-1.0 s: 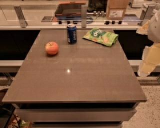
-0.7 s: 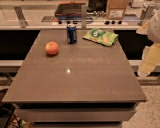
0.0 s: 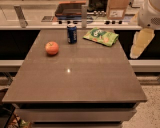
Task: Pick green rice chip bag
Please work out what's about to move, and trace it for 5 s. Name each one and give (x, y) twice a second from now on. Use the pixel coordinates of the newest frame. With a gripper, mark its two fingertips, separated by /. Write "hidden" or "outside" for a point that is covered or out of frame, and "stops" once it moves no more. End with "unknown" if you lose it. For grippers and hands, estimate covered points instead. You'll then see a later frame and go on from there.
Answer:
robot gripper: (134, 57)/(130, 23) (128, 48)/(126, 21) (122, 39)/(123, 20) (117, 39)/(120, 22) (113, 40)/(116, 24) (108, 41)/(111, 25) (105, 41)/(107, 26) (105, 43)/(106, 27) (104, 45)/(106, 29) stops

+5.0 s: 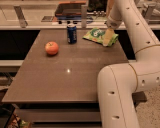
green rice chip bag: (101, 37) (101, 37) (101, 37) (101, 37) (101, 37) (101, 36) (101, 35) (103, 33) (107, 31) (109, 27) (112, 24)
robot gripper: (105, 46)/(106, 30) (104, 46)/(105, 30) (102, 46)/(104, 31) (102, 45)/(103, 32) (102, 43)/(103, 33) (102, 42)/(103, 35) (102, 41)/(103, 36) (105, 37)/(106, 33) (108, 33)/(109, 30) (110, 30)/(111, 26) (113, 28)/(114, 24)

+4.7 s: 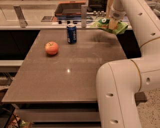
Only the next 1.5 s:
green rice chip bag: (110, 26) (113, 24) (117, 22) (119, 20)
robot gripper: (111, 29)/(112, 25) (114, 27)/(115, 23) (118, 25)/(119, 21) (120, 24)/(121, 19)

